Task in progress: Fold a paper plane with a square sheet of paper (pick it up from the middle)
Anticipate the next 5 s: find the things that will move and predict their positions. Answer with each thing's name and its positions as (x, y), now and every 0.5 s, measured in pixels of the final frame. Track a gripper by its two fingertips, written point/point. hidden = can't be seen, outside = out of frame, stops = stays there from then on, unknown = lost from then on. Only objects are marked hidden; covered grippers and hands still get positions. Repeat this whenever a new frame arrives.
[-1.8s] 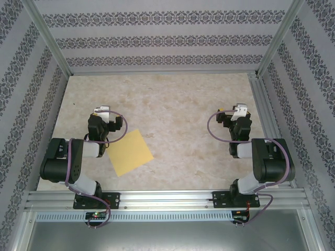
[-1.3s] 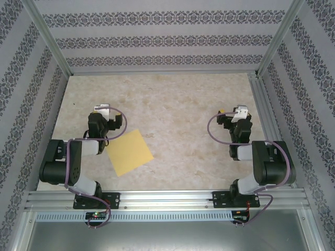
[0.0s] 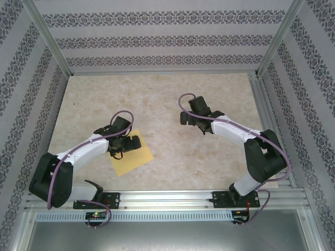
yellow paper sheet: (128, 152) (138, 149) (167, 140) (175, 138) (175, 138) (175, 138) (175, 138) (174, 137) (170, 133) (165, 129) (165, 129)
robot's left gripper: (114, 148)/(131, 142) (122, 150)/(139, 145) (158, 137)/(174, 133) (155, 135)/(170, 128) (117, 139)/(131, 128) (112, 141)/(127, 132) (113, 141)/(128, 132) (113, 142)/(128, 132) (113, 142)/(128, 132) (114, 142)/(129, 133) (126, 137)/(138, 130)
robot's right gripper: (182, 120)/(199, 119) (186, 118)/(204, 118) (199, 120)/(217, 122) (185, 125)/(202, 123) (163, 144)/(180, 137) (166, 143)/(181, 136) (165, 144)/(180, 138) (165, 145)/(179, 139) (166, 145)/(179, 139) (166, 140)/(171, 139) (163, 130)/(167, 131)

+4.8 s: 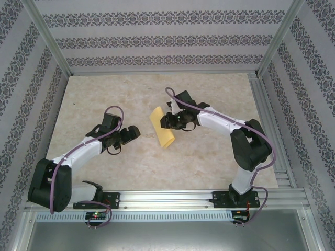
yellow paper sheet: (163, 127) (167, 132) (170, 134) stops
robot's left gripper: (120, 139)/(132, 132) (140, 131)/(149, 127) (155, 129)/(158, 127) (158, 129)/(160, 128) (159, 129)/(160, 128) (159, 129)/(161, 129) (159, 129)/(161, 128) (154, 127)/(158, 125) (151, 125)/(155, 123) stops
robot's right gripper: (160, 128)/(164, 129) (166, 133)/(169, 134) (168, 135)/(172, 136) (168, 135)/(172, 137) (169, 134)/(177, 136) (168, 135)/(177, 135) (170, 136)/(175, 136) stops

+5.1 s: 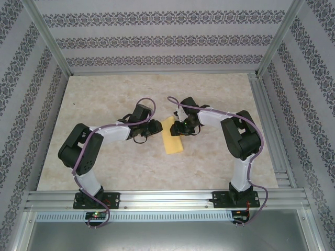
robot's left gripper: (152, 127)/(156, 125) (161, 129)/(163, 128) (161, 131)/(163, 130) stops
robot's right gripper: (171, 137)/(175, 136) (170, 137)/(175, 136) (170, 137)/(175, 136) (169, 135)/(177, 135) (170, 130)/(173, 130) (174, 138)/(175, 139) (172, 135)/(173, 135) (171, 134)/(172, 134) (169, 126)/(170, 126) (169, 122)/(171, 123) (170, 120)/(171, 121)

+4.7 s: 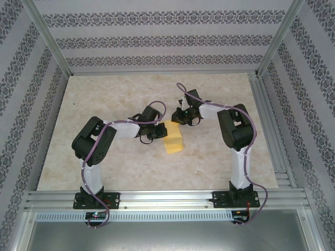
robot's left gripper: (161, 132)/(162, 132) (161, 132)/(162, 132) (161, 132)/(162, 132) (161, 132)/(162, 132) (161, 132)/(162, 132) (161, 132)/(162, 132) (161, 132)/(162, 132) (159, 127)/(162, 127) (165, 122)/(167, 122) stops
robot's right gripper: (170, 122)/(172, 123) (171, 119)/(172, 119) (173, 118)/(174, 118) (175, 143)/(176, 144) (177, 144)/(178, 144) (178, 148)/(179, 149) (175, 143)/(176, 144) (170, 142)/(171, 142) (171, 137)/(173, 137) (171, 141)/(172, 142) (171, 141)/(172, 142)

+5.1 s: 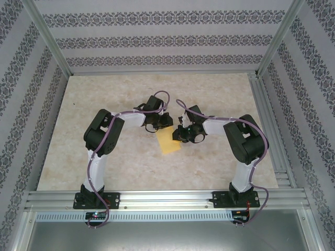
robot's left gripper: (166, 122)/(168, 121) (167, 120)/(169, 120) (167, 119)/(168, 119) (167, 119)/(167, 119) (166, 119)/(167, 119) (166, 119)/(167, 119) (166, 119)/(167, 119) (169, 120)/(171, 120) (171, 130)/(173, 130) (170, 125)/(171, 125) (166, 118)/(168, 118)
robot's right gripper: (171, 141)/(172, 142) (171, 142)/(172, 142) (171, 142)/(172, 142) (167, 132)/(168, 133) (168, 133)/(169, 134) (170, 139)/(172, 140) (174, 147)/(175, 148) stops

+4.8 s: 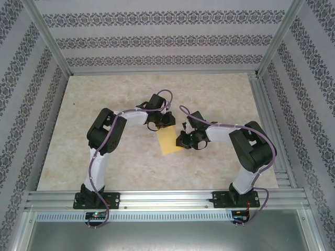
robot's left gripper: (169, 121)/(170, 120) (166, 117)/(167, 116) (155, 108)/(158, 107) (138, 120)/(148, 117) (135, 138)/(146, 134) (137, 140)/(149, 135) (138, 142)/(151, 136) (147, 146)/(160, 139) (155, 146)/(168, 141) (155, 146)/(168, 141) (157, 146)/(171, 141)
robot's right gripper: (175, 149)/(176, 149) (174, 149)/(175, 149) (173, 148)/(175, 148) (169, 133)/(175, 133) (166, 149)/(172, 149) (165, 142)/(172, 142) (165, 129)/(170, 128) stops

